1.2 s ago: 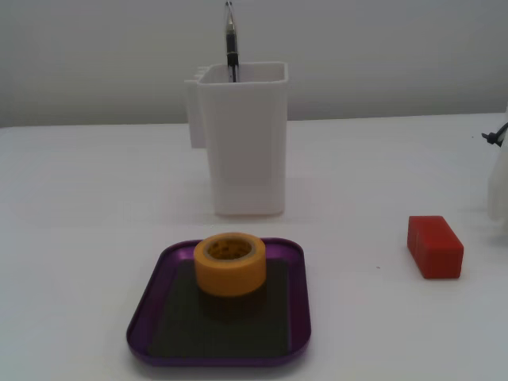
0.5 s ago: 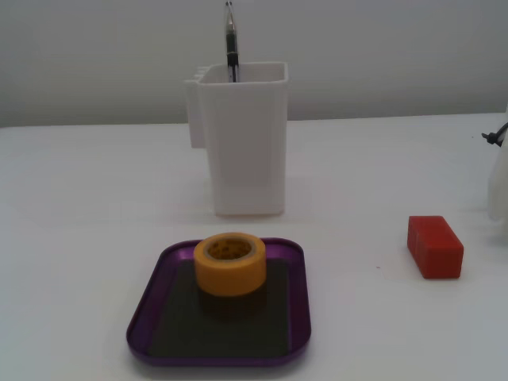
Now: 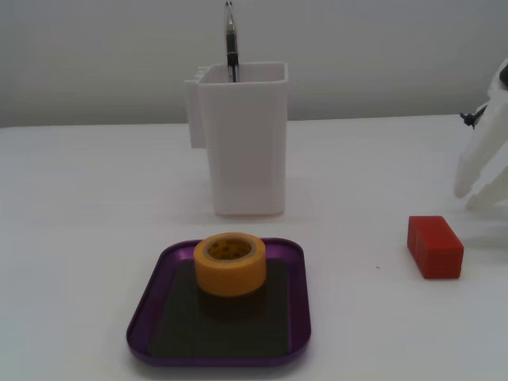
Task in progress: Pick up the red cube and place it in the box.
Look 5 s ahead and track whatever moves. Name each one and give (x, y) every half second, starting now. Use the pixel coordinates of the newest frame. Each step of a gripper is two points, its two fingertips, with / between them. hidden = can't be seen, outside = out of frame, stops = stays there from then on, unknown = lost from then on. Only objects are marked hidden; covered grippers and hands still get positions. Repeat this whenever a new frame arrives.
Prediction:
red rectangular block: (435, 247) (435, 247) (435, 247) (435, 247) (438, 247) (453, 228) (445, 183) (338, 215) (237, 256) (211, 283) (185, 311)
white robot gripper: (460, 195)/(470, 207) (465, 166)/(476, 178) (427, 190)/(481, 201) (407, 225)/(498, 233) (401, 258)/(484, 265) (427, 246)/(478, 252) (424, 202)/(472, 201) (300, 234)/(371, 243) (199, 274)/(261, 290) (175, 278)/(253, 298) (150, 283)/(245, 306)

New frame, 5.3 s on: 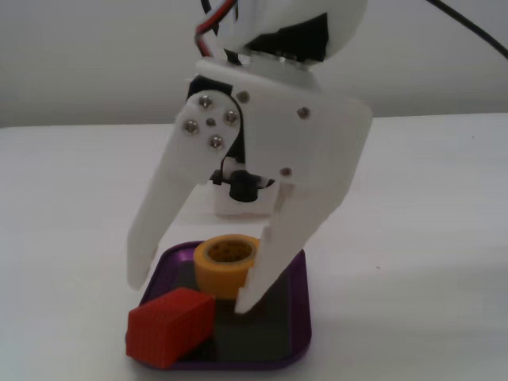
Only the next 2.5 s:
white robot gripper: (136, 286)/(240, 310) (160, 226)/(272, 248) outside outside (424, 143)/(483, 189) (416, 164)/(471, 210)

